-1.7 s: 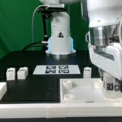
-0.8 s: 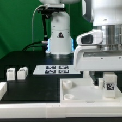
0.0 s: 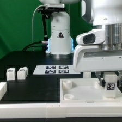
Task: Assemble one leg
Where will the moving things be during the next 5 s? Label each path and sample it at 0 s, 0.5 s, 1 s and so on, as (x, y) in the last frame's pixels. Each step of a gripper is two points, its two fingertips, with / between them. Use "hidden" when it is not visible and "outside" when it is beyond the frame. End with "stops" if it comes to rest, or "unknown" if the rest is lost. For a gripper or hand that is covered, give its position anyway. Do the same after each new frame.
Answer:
white table leg with tags: (111, 85) (108, 86) (108, 86) (110, 86) (110, 87) (110, 87) (110, 87) (111, 87) (109, 87) stops
gripper: (105, 86)/(115, 86) (104, 86)/(113, 87) (107, 86)/(113, 88) (105, 85)/(117, 90) (101, 85)/outside (100, 86)/outside (100, 86)/(121, 85) (106, 86)/(116, 85) (104, 86)/(115, 86) (106, 84)/(112, 87) (108, 84)/(113, 87)

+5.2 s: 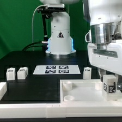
gripper: (106, 83)/(116, 88) (99, 84)/(121, 86) (97, 85)/(121, 84) (103, 84)/(118, 83) (105, 84)/(116, 83) (104, 82)/(114, 84) (108, 81)/(114, 83) (109, 81)/(114, 84) (105, 80)/(121, 84) (99, 82)/outside (96, 83)/(121, 83)

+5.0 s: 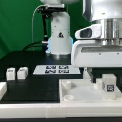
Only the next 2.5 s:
white table leg with tags: (109, 87) (108, 87) (101, 87) (91, 87) (89, 87) (89, 87)
white square tabletop: (89, 92) (89, 92) (83, 91) (77, 90) (76, 90) (76, 90)
gripper: (96, 83)/(121, 83) (103, 83)/(114, 83) (99, 82)/(110, 83) (85, 81)/(94, 83) (82, 80)/(99, 85) (81, 80)/(100, 85)

